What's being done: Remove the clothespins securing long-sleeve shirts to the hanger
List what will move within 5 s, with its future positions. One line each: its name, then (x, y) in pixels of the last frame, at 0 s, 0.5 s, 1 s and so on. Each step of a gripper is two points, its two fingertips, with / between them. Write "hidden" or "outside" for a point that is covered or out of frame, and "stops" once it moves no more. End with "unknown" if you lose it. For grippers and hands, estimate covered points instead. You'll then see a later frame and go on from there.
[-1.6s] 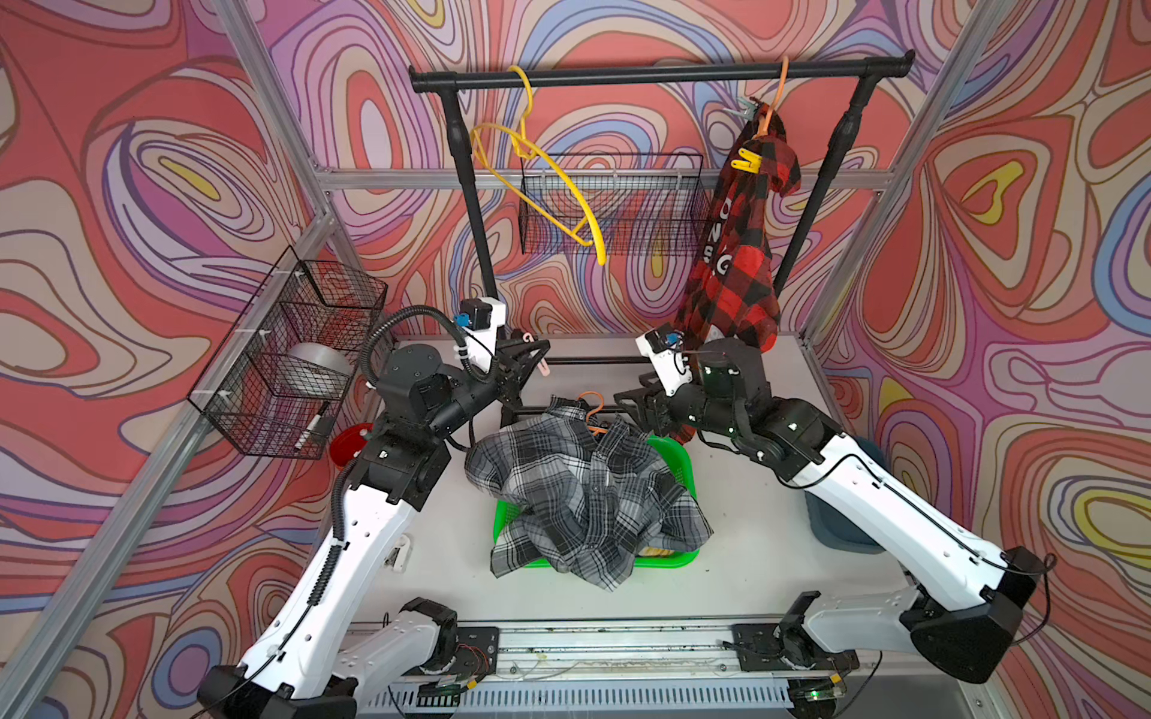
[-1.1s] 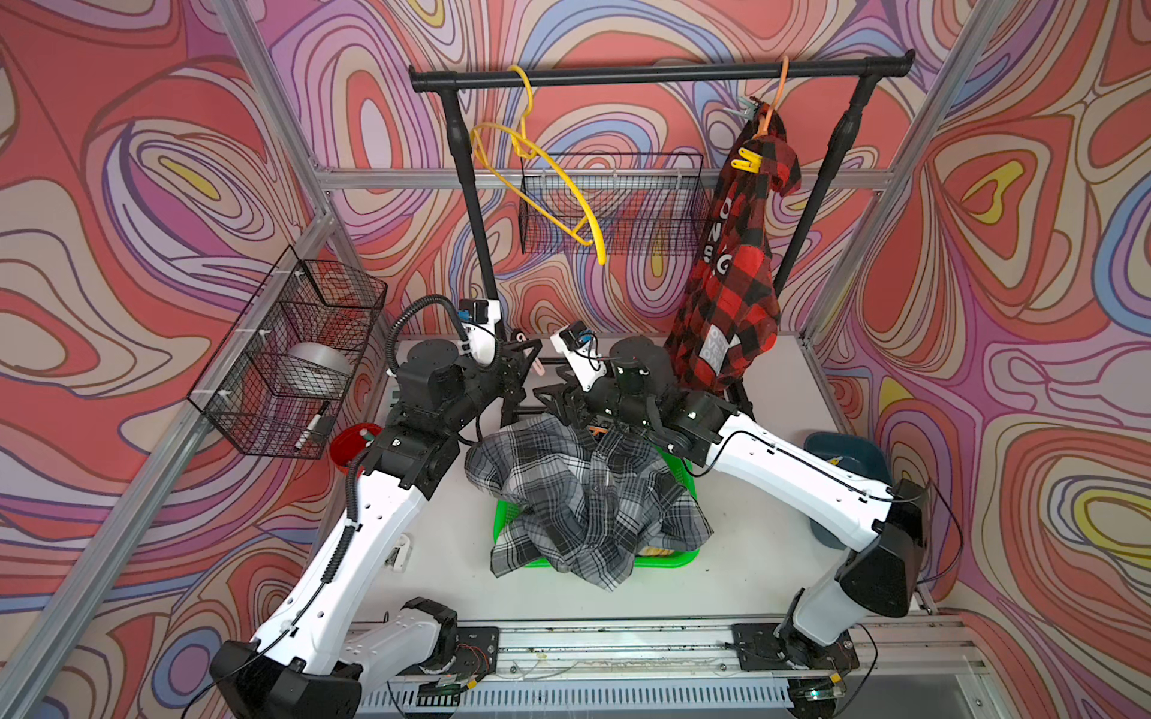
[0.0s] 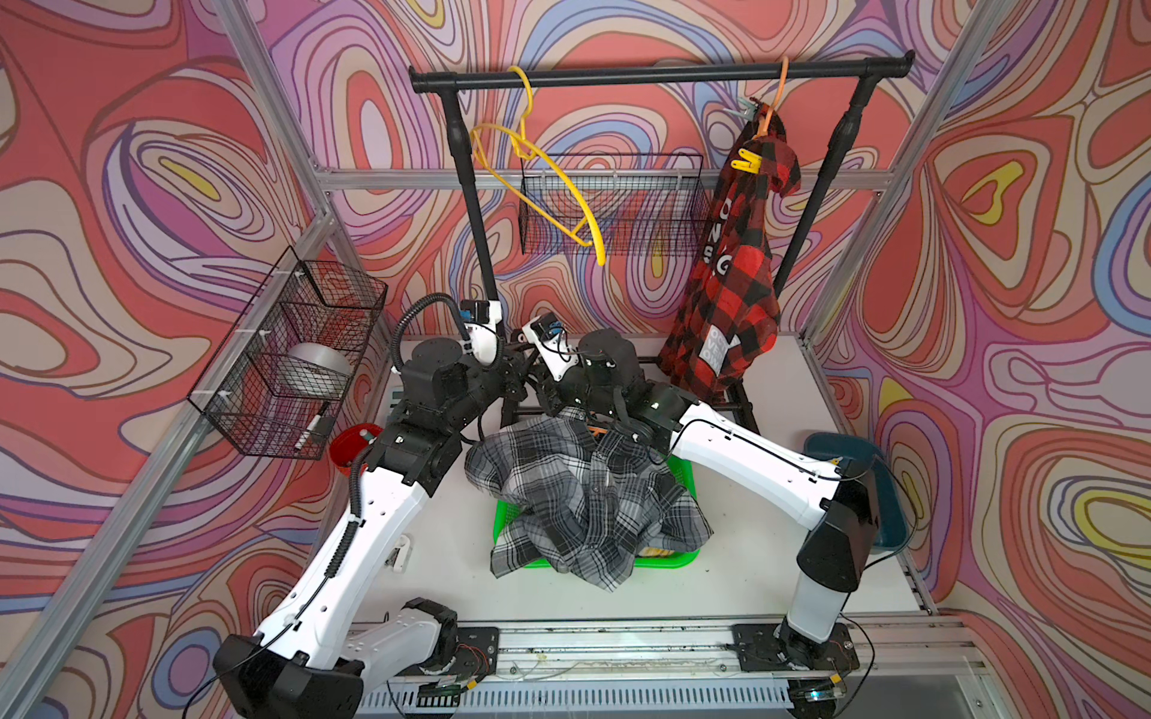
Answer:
pink clothespin: hidden hidden hidden (549, 368) (632, 382) hidden (834, 466) hidden hidden hidden hidden
robot's left gripper: (532, 344)/(535, 344) (520, 342)/(539, 345) (512, 343)/(545, 348) (496, 336)/(544, 341) (446, 337)/(492, 327) (450, 336)/(495, 327) (460, 346)/(505, 343) (494, 377)/(535, 384) (539, 468)/(572, 471) stops
robot's right gripper: (519, 369)/(525, 364) (522, 369)/(527, 365) (533, 376)/(538, 372) (537, 381)/(543, 376) (616, 399)/(622, 396) (773, 423)/(779, 426) (846, 450)/(852, 456) (842, 422)/(865, 453) (738, 392)/(760, 397) (595, 436)/(617, 424) (588, 403)/(613, 405)

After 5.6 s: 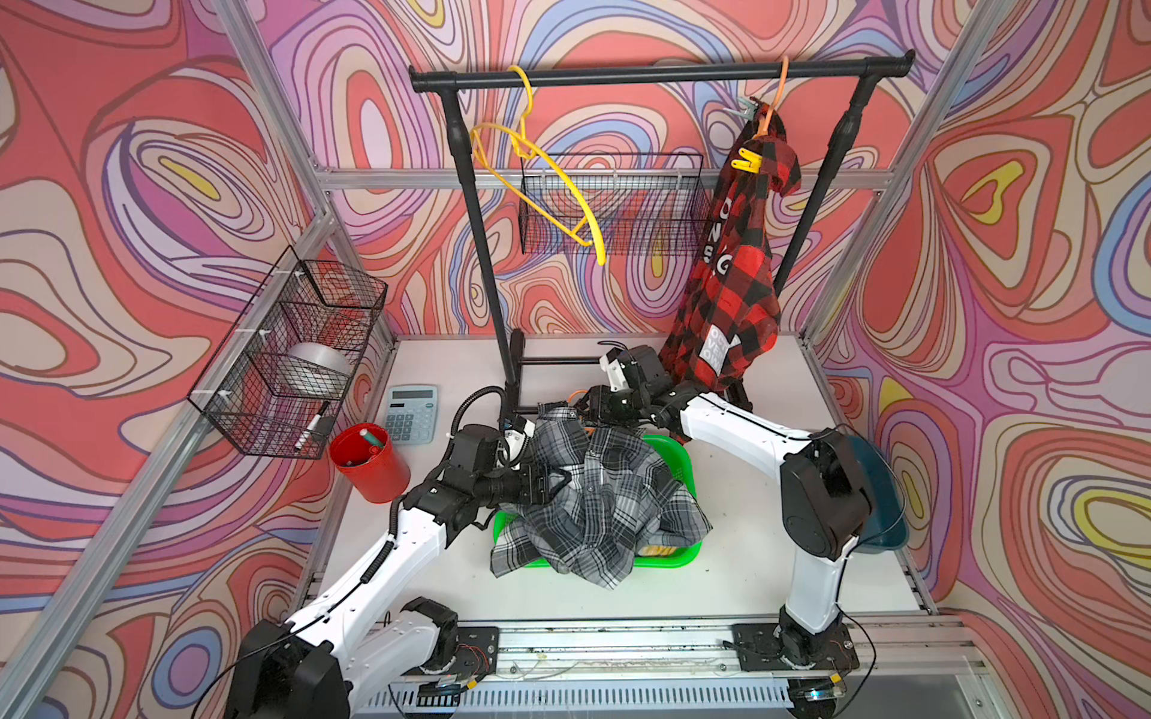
gray plaid shirt: (593, 494) (596, 486) (599, 478) (602, 469) (606, 467) (609, 464) (609, 461) (604, 457) (613, 453) (610, 464) (607, 476)
orange hanger: (586, 437) (592, 421) (598, 404) (604, 388) (610, 386) (615, 382) (618, 375) (619, 367) (629, 361) (617, 375) (605, 389)
robot's left gripper: (540, 476)/(567, 478) (539, 476)/(566, 477) (539, 472)/(567, 473) (485, 394)/(516, 390) (480, 390)/(510, 395) (487, 397)/(512, 408) (497, 404)/(501, 407) (475, 408)/(476, 408) (469, 422)/(487, 420) (503, 354)/(537, 367) (538, 374)/(576, 379)
robot's right gripper: (575, 408)/(591, 412) (572, 397)/(578, 398) (570, 385)/(572, 385) (596, 346)/(598, 344) (606, 340)/(608, 339) (608, 337)/(609, 335) (611, 329)/(612, 328) (620, 322)/(621, 321) (634, 315)/(635, 314) (612, 330)/(614, 329) (591, 350)/(593, 347)

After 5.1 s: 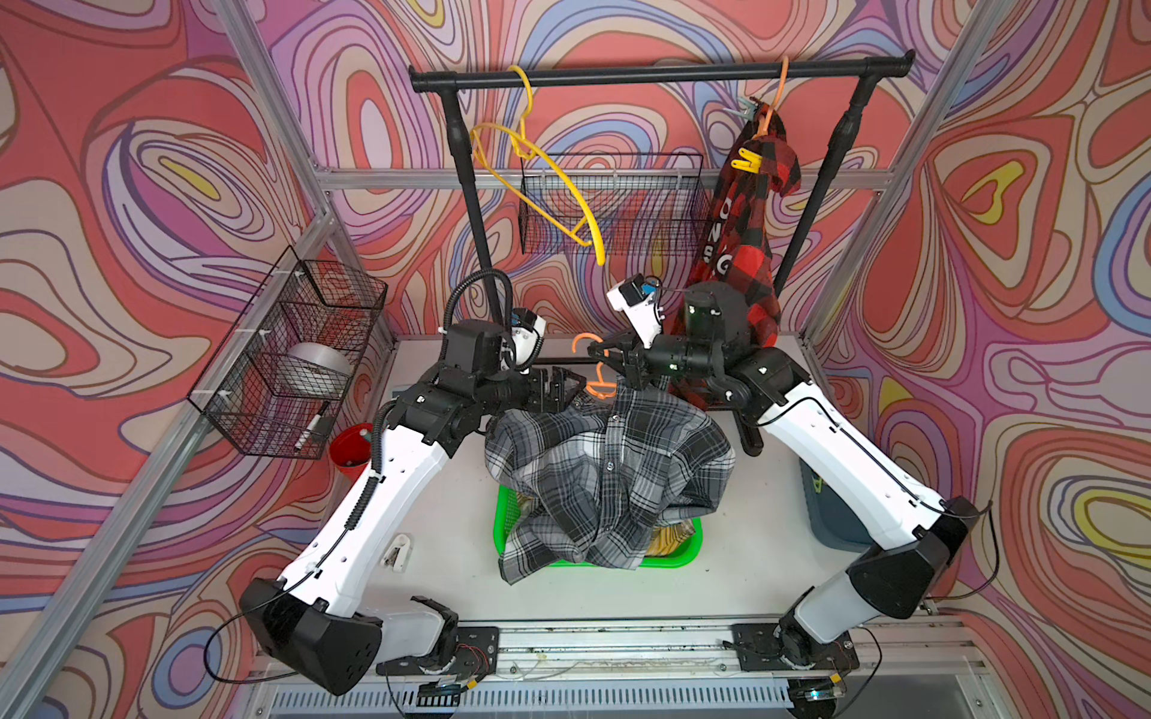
gray plaid shirt: (606, 478) (606, 476) (603, 472) (597, 467) (601, 467) (600, 475) (598, 481) (596, 486) (590, 488) (585, 489) (580, 488)
orange hanger: (602, 392) (601, 389) (600, 386) (599, 381) (600, 378) (591, 386) (578, 393) (563, 397) (532, 386) (497, 374) (469, 349)
robot's left gripper: (543, 376)/(580, 382) (556, 384)/(564, 385) (530, 385)/(531, 385) (491, 414)/(492, 413) (510, 437)/(511, 437) (504, 416)/(533, 413) (526, 401)/(546, 382) (538, 374)/(543, 365) (490, 348)/(491, 347) (457, 328)/(457, 327) (432, 304)/(432, 302)
robot's right gripper: (590, 350)/(592, 348) (591, 348)/(593, 346) (593, 354)/(594, 352) (599, 350)/(601, 347) (604, 344)/(606, 342) (586, 358)/(588, 356) (576, 361)/(578, 358) (564, 370)/(565, 368) (561, 400)/(575, 373) (571, 421)/(592, 400) (602, 444)/(628, 430)

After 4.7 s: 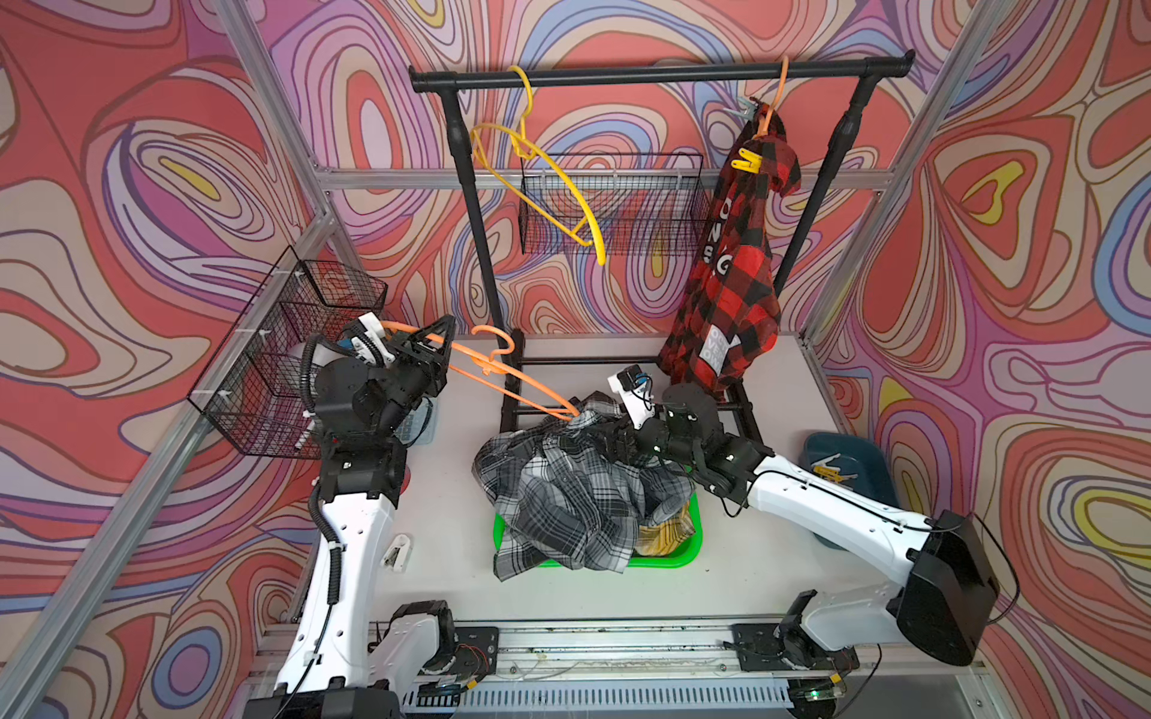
orange hanger: (484, 368) (459, 336) (464, 334) (464, 334) (466, 333) (478, 329) (568, 356) (614, 336) (633, 270) (629, 235) (632, 190)
robot's left gripper: (453, 323)/(452, 322) (413, 296)/(413, 295) (413, 298)/(412, 297) (415, 298)/(414, 297) (415, 298)/(414, 297) (423, 297)/(402, 270) (382, 292)/(379, 256) (360, 298)/(379, 267) (361, 311)/(390, 284) (365, 314)/(396, 289) (367, 317)/(399, 291)
robot's right gripper: (583, 431)/(606, 412) (621, 441)/(648, 431) (604, 384)/(622, 359) (552, 375)/(567, 350) (531, 364)/(539, 347) (545, 359)/(547, 355) (615, 387)/(620, 384) (664, 385)/(669, 383) (681, 309)/(688, 307) (682, 283)/(689, 280) (679, 236)/(685, 234)

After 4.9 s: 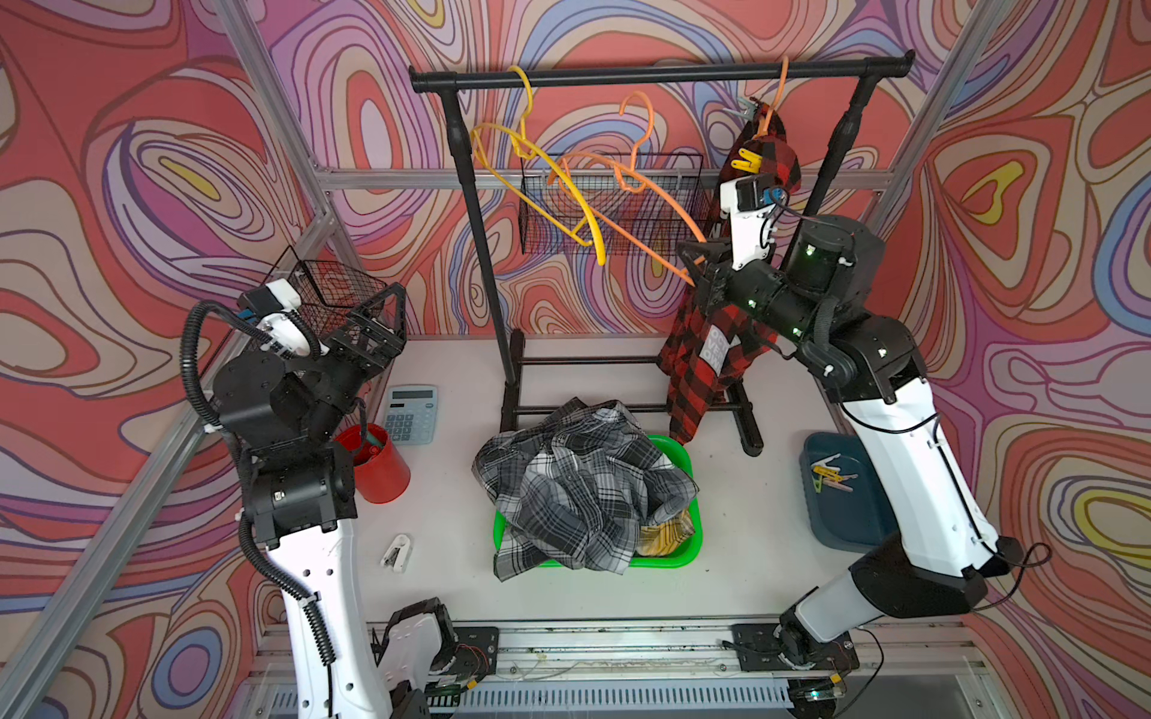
orange hanger: (633, 196) (630, 168) (622, 151) (622, 162) (646, 164) (631, 173) (639, 173) (640, 173) (625, 173) (638, 173) (640, 173)
robot's left gripper: (367, 317)/(399, 291) (368, 319)/(400, 293) (374, 326)/(406, 301) (394, 363)/(423, 335) (437, 432)/(459, 398) (496, 454)/(521, 426) (556, 472)/(586, 453) (562, 489)/(593, 470) (565, 476)/(596, 462) (523, 404)/(556, 396) (489, 377)/(527, 372)
robot's right gripper: (679, 246)/(685, 244) (674, 203)/(680, 201) (662, 203)/(667, 201) (661, 219)/(666, 217) (663, 266)/(695, 258) (610, 374)/(638, 362) (598, 473)/(624, 471) (603, 491)/(630, 496) (611, 476)/(638, 483) (622, 448)/(653, 453) (643, 349)/(679, 346)

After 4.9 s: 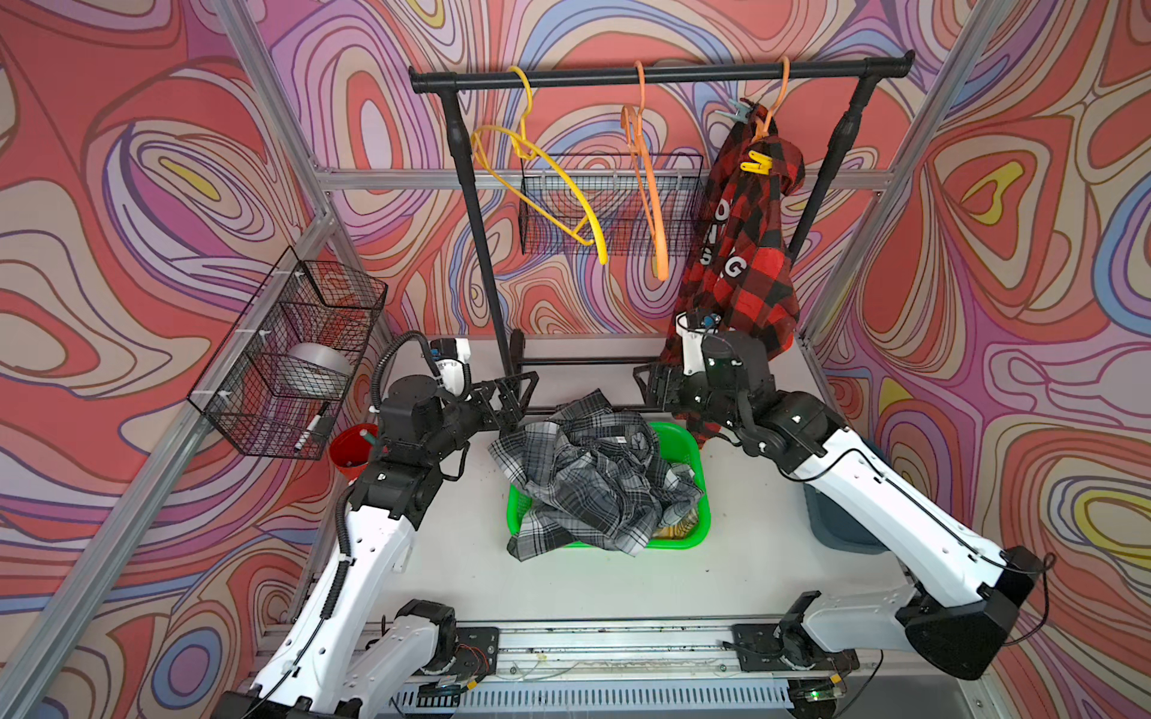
red plaid shirt: (734, 280) (734, 280) (734, 280) (734, 280) (734, 280) (730, 279) (730, 276) (734, 271) (738, 266) (741, 281) (739, 317)
orange hanger: (766, 137) (766, 137) (766, 137) (766, 137) (766, 137) (763, 138) (767, 138) (769, 131) (771, 122) (767, 140) (761, 195)
yellow clothespin: (757, 164) (757, 164) (757, 164) (757, 164) (757, 164) (752, 164) (761, 167) (768, 158) (775, 147) (776, 162) (774, 219)
gray-green clothespin: (739, 111) (739, 111) (739, 111) (739, 111) (739, 111) (743, 108) (741, 102) (738, 97) (734, 93) (727, 110) (718, 158)
robot's right gripper: (636, 371)/(671, 370) (682, 245)/(726, 238) (720, 210)/(770, 207) (796, 200)/(851, 204) (747, 216)/(794, 219) (744, 213)/(779, 215) (759, 214)/(770, 214) (761, 209)/(770, 209) (779, 180)/(788, 179) (776, 210)/(785, 210) (751, 283)/(759, 281)

